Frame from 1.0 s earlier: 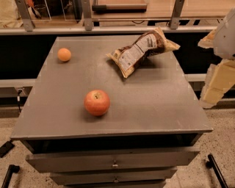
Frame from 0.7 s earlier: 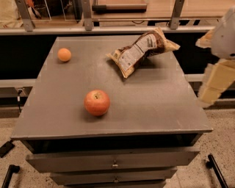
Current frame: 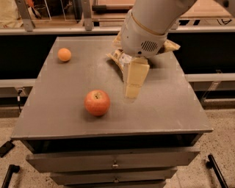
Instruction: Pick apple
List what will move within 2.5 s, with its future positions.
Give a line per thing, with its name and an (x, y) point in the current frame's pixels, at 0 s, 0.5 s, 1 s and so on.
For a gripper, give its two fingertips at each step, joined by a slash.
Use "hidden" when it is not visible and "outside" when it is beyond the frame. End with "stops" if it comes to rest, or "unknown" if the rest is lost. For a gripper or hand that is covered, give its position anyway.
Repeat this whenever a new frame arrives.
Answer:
robot gripper with yellow fingers: (129, 100)/(114, 45) (119, 109)/(103, 57) (109, 117)/(91, 70) (102, 122)/(84, 80) (99, 117)/(85, 84) (96, 113)/(86, 88)

